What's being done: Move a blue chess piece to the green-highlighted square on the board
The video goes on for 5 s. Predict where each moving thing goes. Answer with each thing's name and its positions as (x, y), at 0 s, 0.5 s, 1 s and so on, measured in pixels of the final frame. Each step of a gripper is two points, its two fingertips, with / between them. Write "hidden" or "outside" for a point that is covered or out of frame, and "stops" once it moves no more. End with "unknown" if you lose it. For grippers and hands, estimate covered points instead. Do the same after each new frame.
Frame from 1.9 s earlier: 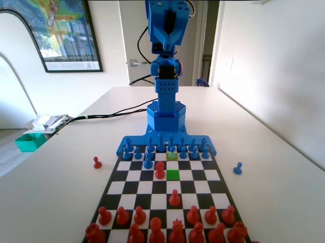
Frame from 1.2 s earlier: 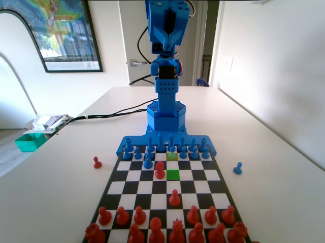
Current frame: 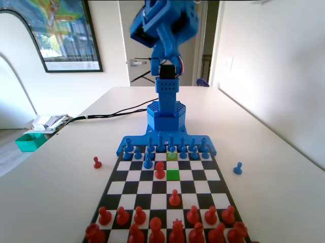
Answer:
gripper: (168, 76)/(168, 76) (161, 111)/(161, 111) (169, 132)/(170, 131) (168, 147)/(169, 145) (170, 154)/(170, 151) (172, 157)/(172, 154) (171, 158)/(172, 155) (171, 159)/(171, 156) (172, 161)/(172, 158) (172, 162)/(172, 160) (172, 164)/(172, 163)

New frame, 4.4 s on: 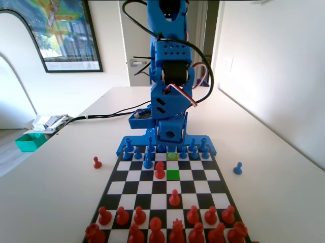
blue pawn: (172, 152) (172, 150) (171, 148) (171, 146) (172, 155) (174, 163) (173, 166) (173, 171) stops
gripper: (172, 162)/(172, 159) (172, 163)/(172, 162) (171, 161)/(172, 160) (170, 156)/(170, 155) (174, 168)/(174, 167) (173, 176)/(173, 175) (172, 179)/(173, 177) (173, 183)/(173, 182) (172, 183)/(173, 181) (171, 177)/(174, 172) (173, 167)/(173, 167)

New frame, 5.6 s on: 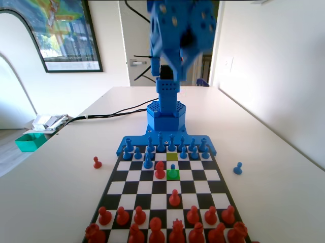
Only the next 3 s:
gripper: (176, 102)/(176, 102) (165, 71)/(165, 71) (165, 72)/(165, 72) (164, 68)/(164, 68) (163, 61)/(163, 61) stops

